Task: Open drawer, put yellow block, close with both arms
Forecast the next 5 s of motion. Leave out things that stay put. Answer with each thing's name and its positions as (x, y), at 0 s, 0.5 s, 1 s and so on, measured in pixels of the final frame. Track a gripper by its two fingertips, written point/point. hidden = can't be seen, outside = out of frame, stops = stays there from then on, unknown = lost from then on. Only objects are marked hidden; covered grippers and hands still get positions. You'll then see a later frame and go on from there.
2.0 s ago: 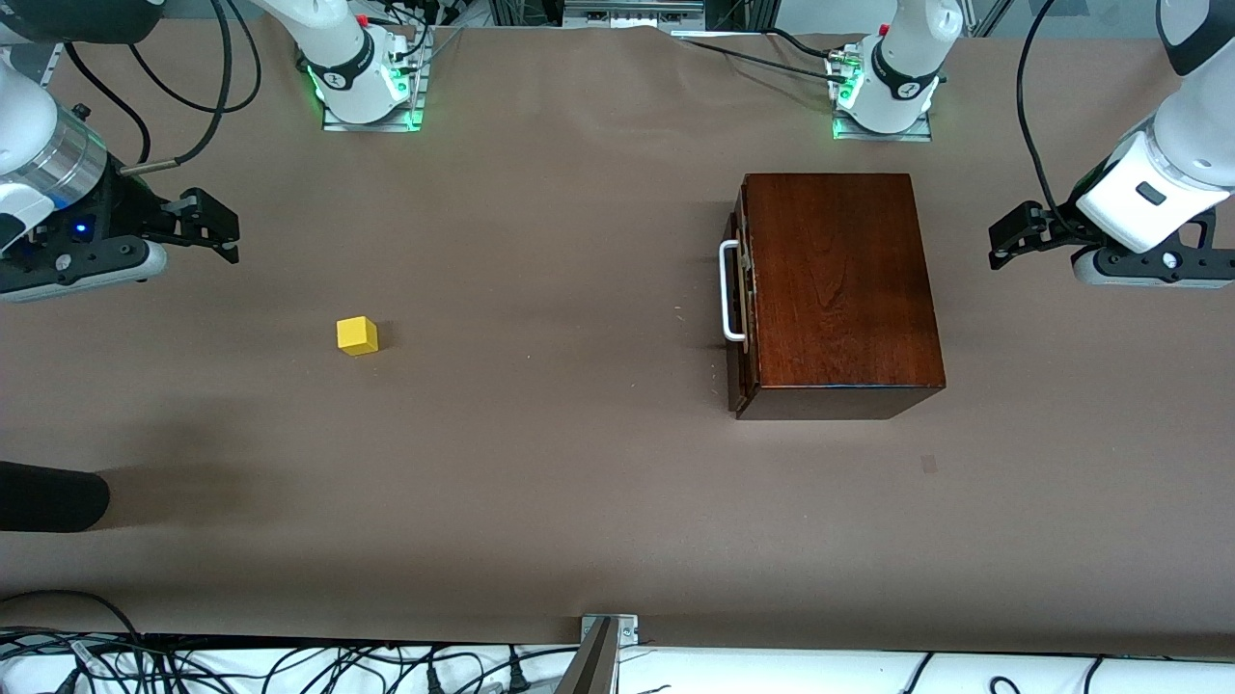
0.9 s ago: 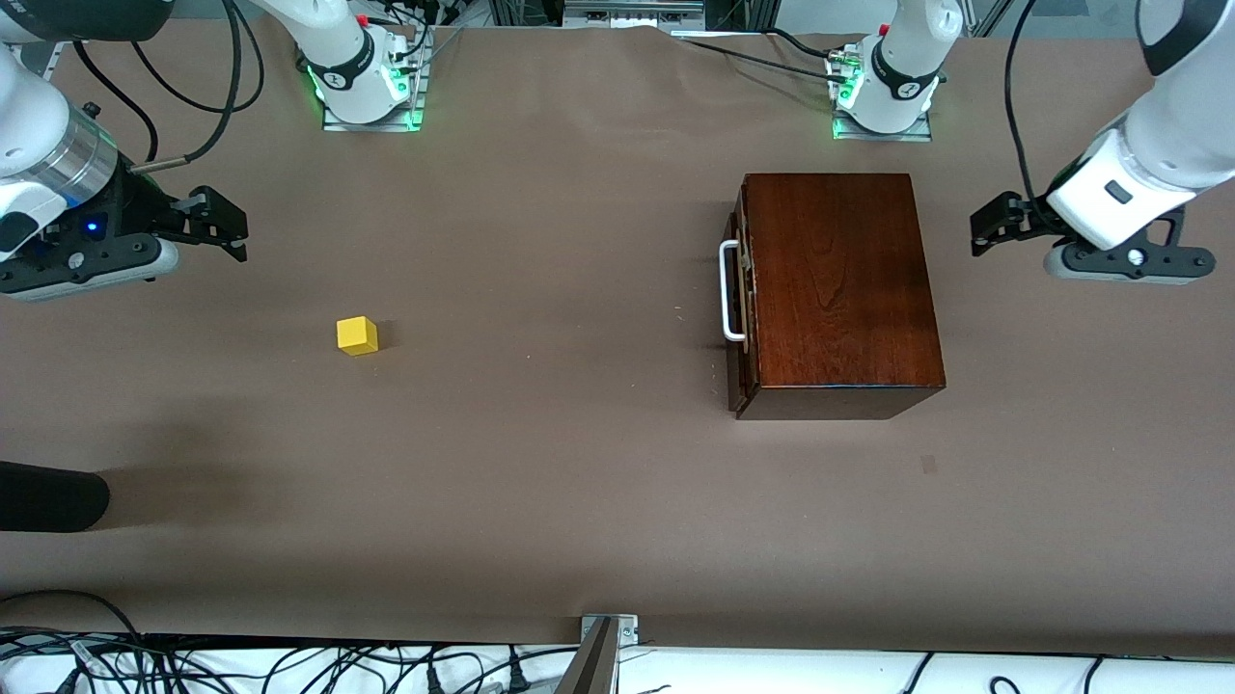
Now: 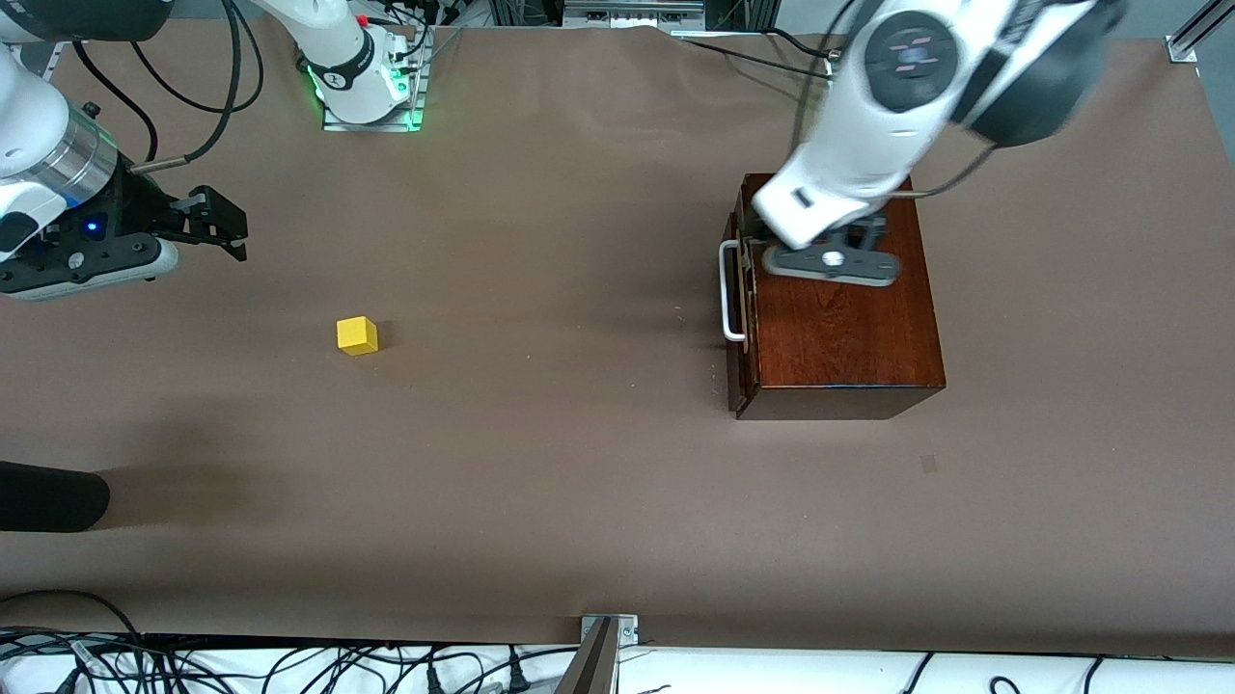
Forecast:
wooden drawer with white handle: (797, 293) (797, 293) (797, 293) (797, 293) (791, 293) (773, 293) (755, 293) (736, 293) (716, 293) stops
robot's left gripper: (769, 241)/(838, 249) (690, 256)/(751, 261) (687, 269)/(744, 273) (687, 262)/(741, 262) (683, 269)/(735, 268) (669, 274)/(720, 272) (647, 275)/(699, 273) (617, 270)/(669, 269) (593, 260)/(645, 262) (629, 247)/(689, 250) (770, 251)/(841, 256)
robot's right gripper: (156, 273)/(240, 255) (156, 273)/(240, 255) (156, 273)/(240, 256) (152, 283)/(237, 266) (175, 285)/(254, 264) (193, 295)/(268, 273) (229, 312)/(297, 291) (261, 327)/(323, 309) (285, 338)/(342, 323) (305, 344)/(359, 332) (320, 347)/(370, 337)

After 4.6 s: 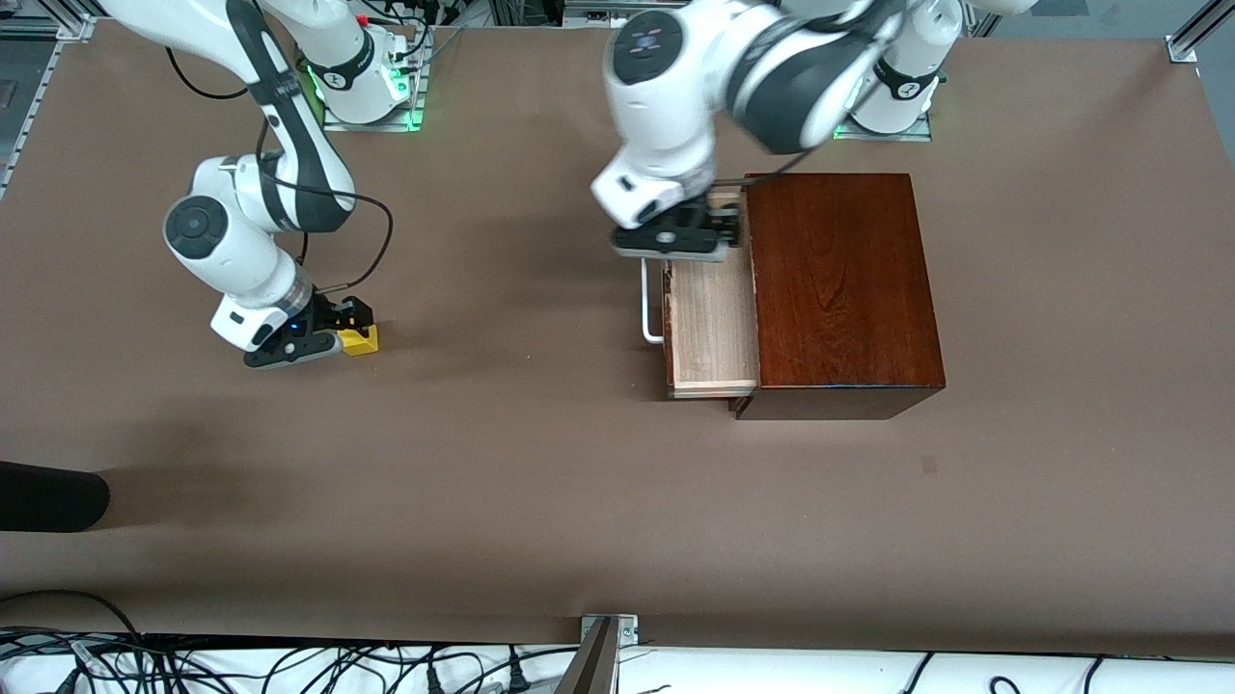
yellow block: (357, 335) (357, 336) (357, 337) (371, 337) (479, 298) (639, 227) (705, 218) (703, 240) (700, 259) stops
robot's left gripper: (660, 246)/(722, 249) (805, 255)/(878, 259) (930, 273)/(1007, 273) (1012, 276)/(1090, 270) (1008, 265)/(1085, 260) (996, 263)/(1074, 259) stops
robot's right gripper: (311, 346)/(363, 334) (322, 345)/(372, 336) (337, 341)/(370, 335) (351, 344)/(381, 336) (448, 305)/(479, 285) (639, 228)/(658, 199) (706, 231)/(712, 204) (700, 256)/(700, 229) (700, 273)/(698, 247) stops

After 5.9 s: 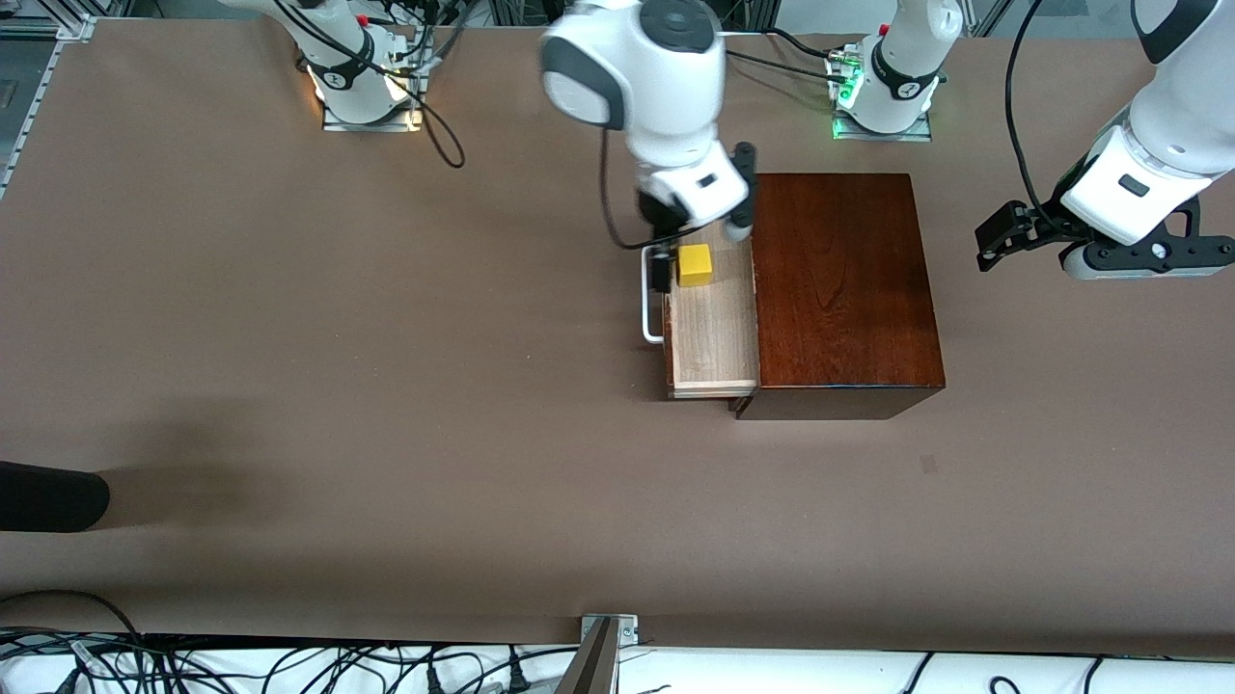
wooden drawer with white handle: (716, 293) (716, 293) (716, 293) (716, 293) (716, 293) (716, 293) (745, 293) (776, 293) (795, 293) stops
robot's left gripper: (987, 258)/(1065, 256) (962, 237)/(1040, 248) (814, 189)/(869, 230) (713, 173)/(751, 227) (633, 217)/(642, 275) (620, 259)/(617, 309) (654, 255)/(652, 306) (697, 254)/(700, 307) (716, 258)/(721, 311) (717, 257)/(725, 313) (829, 269)/(861, 332)
robot's right gripper: (662, 289)/(670, 237) (486, 351)/(530, 290) (364, 298)/(426, 243) (245, 252)/(323, 225) (208, 248)/(286, 235) (205, 246)/(284, 234) stops

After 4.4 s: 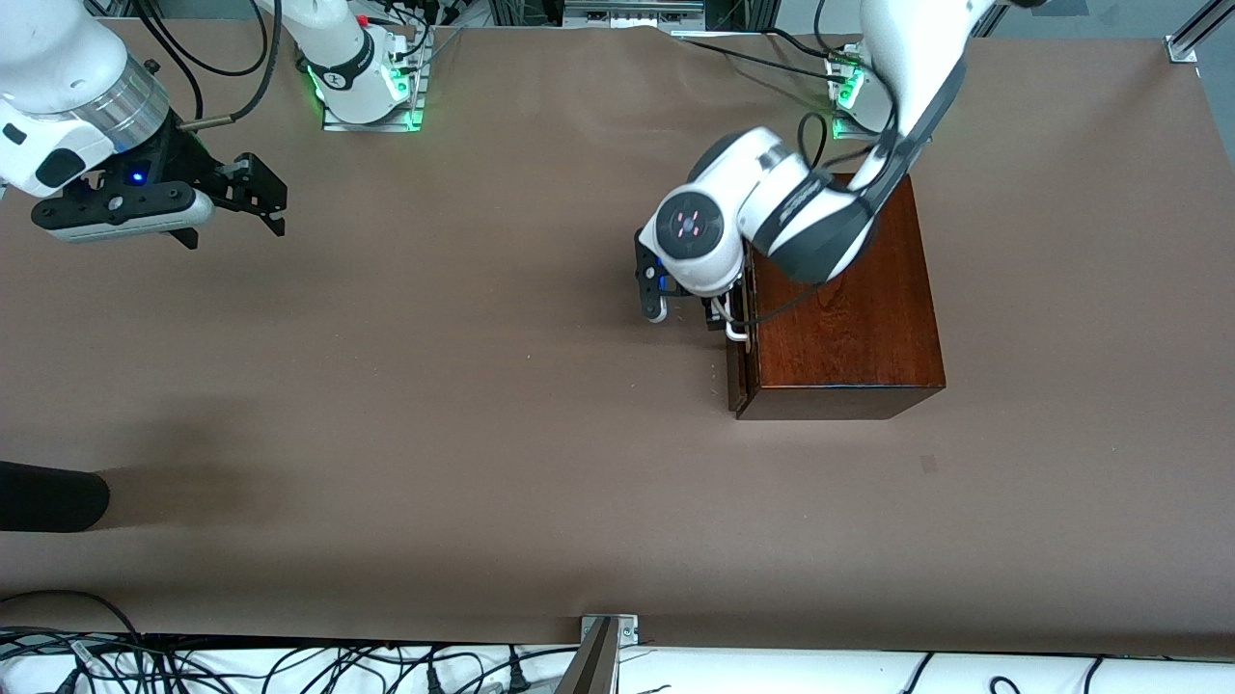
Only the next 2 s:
robot's left gripper: (715, 258)/(721, 313) (799, 267)/(825, 329) (950, 289)/(1010, 345) (1003, 264)/(1086, 286) (1005, 259)/(1084, 258)

